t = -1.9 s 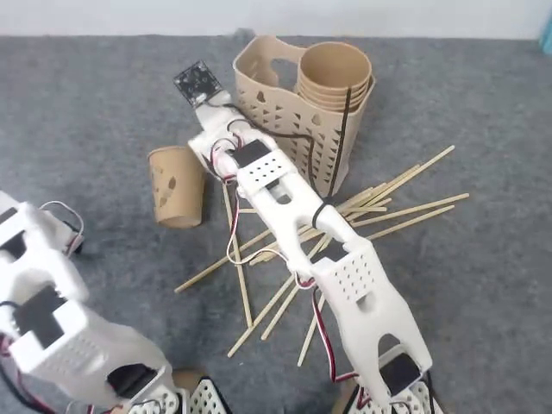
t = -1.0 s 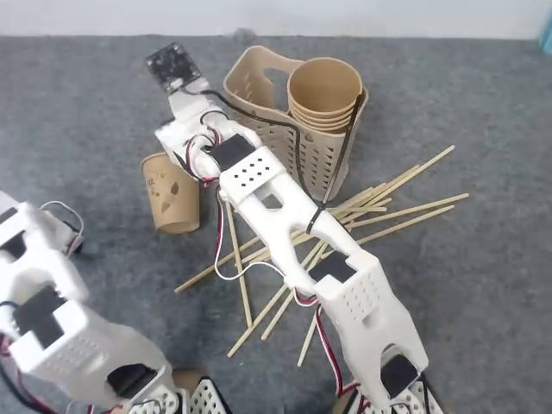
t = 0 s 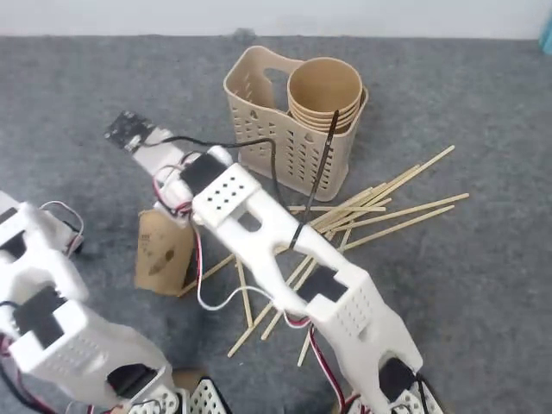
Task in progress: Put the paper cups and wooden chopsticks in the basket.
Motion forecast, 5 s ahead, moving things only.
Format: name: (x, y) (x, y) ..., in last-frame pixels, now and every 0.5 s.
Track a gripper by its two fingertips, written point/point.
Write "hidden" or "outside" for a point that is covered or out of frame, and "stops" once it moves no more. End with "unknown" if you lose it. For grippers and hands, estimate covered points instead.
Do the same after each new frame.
brown paper cup: (165, 252) (151, 287) (148, 287) (146, 288) (143, 288) (172, 253) (203, 228) (241, 241) (280, 254) (283, 267) (288, 264)
left gripper: (76, 248)/(81, 243) (76, 248)/(81, 243) (53, 253)/(59, 248) (30, 257)/(36, 252) (7, 261)/(14, 256) (40, 246)/(48, 241) (73, 234)/(81, 230) (100, 239)/(109, 235) (127, 244)/(137, 239) (138, 246)/(148, 241) (148, 237)/(162, 231)
right gripper: (174, 219)/(185, 211) (167, 261)/(175, 253) (165, 264)/(173, 256) (163, 268)/(170, 259) (161, 271)/(168, 262) (190, 249)/(200, 234) (220, 217)/(234, 197) (258, 144)/(275, 120) (297, 71)/(315, 44) (335, 142)/(350, 108) (324, 280)/(336, 241)

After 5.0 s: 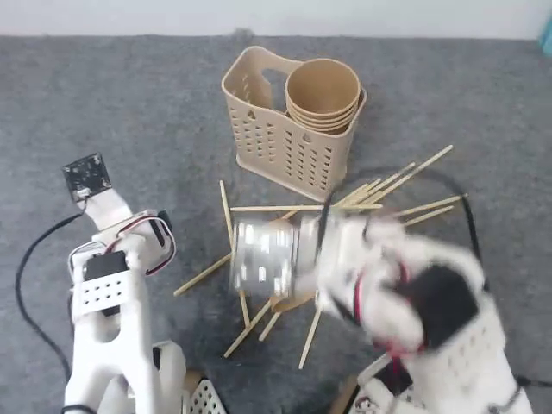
brown paper cup: (288, 264) (293, 259) (287, 260) (281, 261) (287, 213) (300, 132) (314, 52) (322, 68) (324, 78) (322, 82) (324, 89)
right gripper: (324, 280)/(336, 241) (304, 298)/(308, 260) (302, 285)/(307, 252) (299, 272)/(306, 243) (308, 212)/(317, 188) (325, 121)/(335, 103) (342, 29)/(353, 17) (350, 57)/(360, 46) (356, 71)/(369, 61) (353, 100)/(371, 91) (345, 167)/(364, 160)

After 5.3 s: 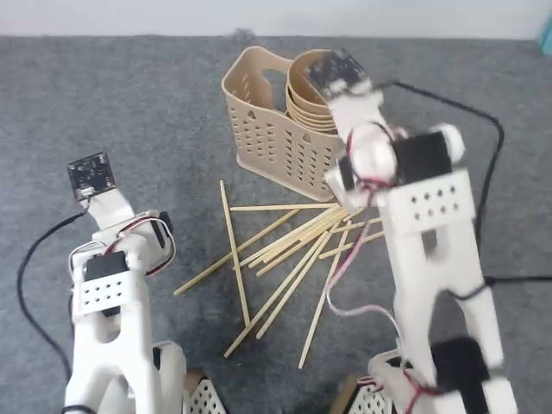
wooden chopstick: (235, 254) (235, 254) (235, 254) (235, 254) (235, 254) (235, 253) (235, 252) (234, 252) (229, 253) (222, 227) (218, 124)
left gripper: (150, 237)/(164, 231) (159, 239)/(178, 234) (174, 245)/(198, 244) (184, 228)/(212, 225) (193, 202)/(223, 195) (204, 203)/(230, 198) (208, 204)/(231, 199) (207, 202)/(229, 197) (208, 200)/(219, 197) (200, 171)/(208, 168) (189, 91)/(199, 89)
right gripper: (348, 191)/(366, 185) (373, 245)/(389, 241) (395, 258)/(408, 256) (404, 257)/(416, 257) (402, 257)/(414, 257) stops

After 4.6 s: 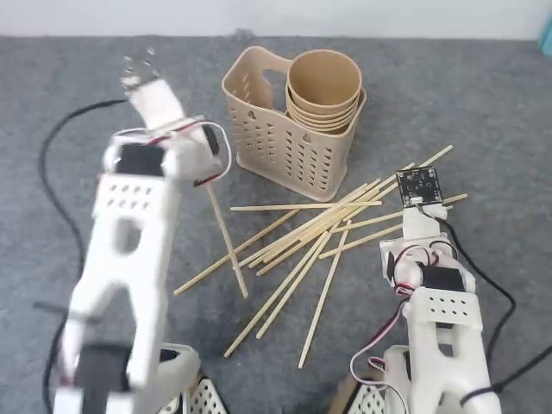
wooden chopstick: (221, 220) (218, 100) (218, 12) (228, 50) (239, 87) (239, 96) stops
wooden chopstick: (306, 206) (306, 206) (306, 206) (306, 206) (306, 206) (306, 206) (306, 206) (306, 206) (307, 250) (304, 320) (299, 366)
wooden chopstick: (236, 251) (236, 251) (236, 251) (236, 251) (236, 251) (236, 251) (236, 251) (238, 250) (276, 261) (304, 288) (304, 315)
wooden chopstick: (298, 230) (298, 230) (298, 230) (298, 230) (298, 230) (298, 230) (298, 230) (298, 230) (280, 251) (259, 275) (251, 283)
left gripper: (198, 164)/(206, 160) (187, 73)/(197, 71) (180, 3)/(193, 3) (182, 19)/(207, 17) (184, 35)/(221, 31) (183, 161)/(217, 161) (209, 221)/(238, 226) (227, 215)/(249, 229) (241, 236)/(254, 246) (244, 259)/(257, 267) (235, 292)/(244, 313)

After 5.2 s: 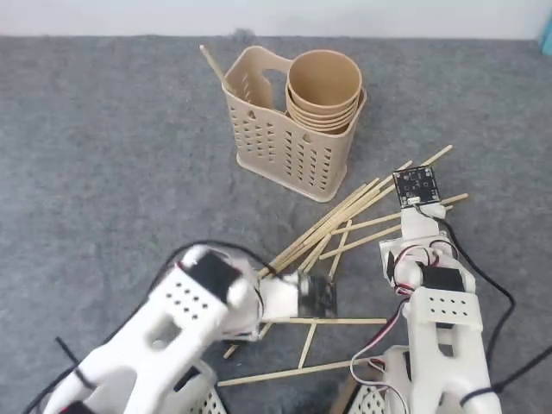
wooden chopstick: (305, 321) (305, 321) (305, 307) (300, 297) (267, 253) (198, 137) (183, 90) (198, 87) (218, 89) (237, 91) (237, 91)
left gripper: (231, 310)/(235, 340) (247, 310)/(248, 339) (252, 303)/(253, 317) (243, 299)/(244, 306) (207, 277)/(211, 283) (193, 176)/(200, 177) (217, 129)/(227, 128) (220, 106)/(230, 104) (216, 84)/(224, 83) (211, 62)/(219, 61) (225, 164)/(241, 167)
right gripper: (399, 257)/(411, 256) (399, 257)/(411, 256) (399, 257)/(411, 256) (399, 257)/(411, 256) (414, 256)/(426, 257) (418, 256)/(430, 258) (418, 256)/(430, 258) (417, 255)/(429, 257) stops

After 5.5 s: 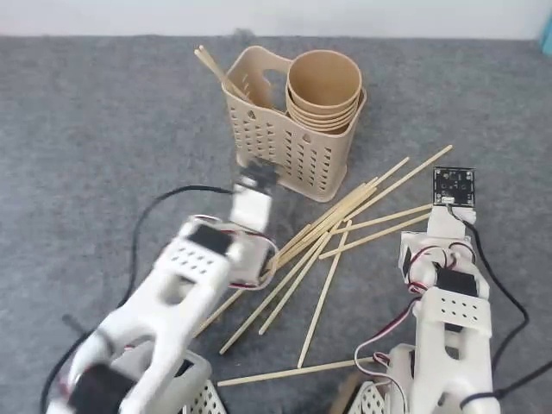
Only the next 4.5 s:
brown paper cup: (324, 89) (324, 89) (324, 89) (324, 89) (322, 88) (319, 86) (319, 86) (319, 86) (319, 86) (290, 82)
beige plastic basket: (293, 122) (293, 122) (293, 122) (293, 122) (292, 122) (289, 121) (289, 121) (289, 121) (289, 121) (270, 115)
stack of paper cups: (322, 104) (322, 104) (322, 104) (322, 104) (320, 104) (317, 103) (317, 103) (317, 103) (317, 103) (289, 99)
wooden chopstick: (237, 95) (237, 95) (237, 95) (237, 95) (235, 94) (233, 92) (233, 92) (233, 92) (233, 92) (226, 78)
wooden chopstick: (237, 91) (237, 91) (237, 91) (237, 91) (235, 90) (233, 89) (233, 89) (233, 89) (233, 89) (224, 72)
wooden chopstick: (251, 280) (263, 290) (275, 300) stops
wooden chopstick: (310, 230) (308, 229) (306, 227) (306, 227) (302, 230) (293, 242) (286, 253) stops
wooden chopstick: (323, 224) (323, 220) (322, 216) (320, 216) (311, 219) (296, 234) (274, 239) (242, 215) (227, 206) (176, 184)
left gripper: (238, 266)/(262, 273) (246, 261)/(273, 271) (254, 257)/(283, 269) (259, 259)/(285, 270) (266, 263)/(278, 269) (257, 272)/(265, 277) (235, 275)/(242, 280) (209, 258)/(217, 262) (195, 252)/(202, 256) (167, 242)/(175, 243)
right gripper: (414, 254)/(426, 256) (413, 254)/(425, 256) (412, 254)/(424, 256) (412, 254)/(424, 256) (412, 254)/(424, 256) (412, 254)/(424, 256) (399, 268)/(411, 267) (365, 303)/(376, 293) (325, 348)/(330, 328) (290, 375)/(286, 353)

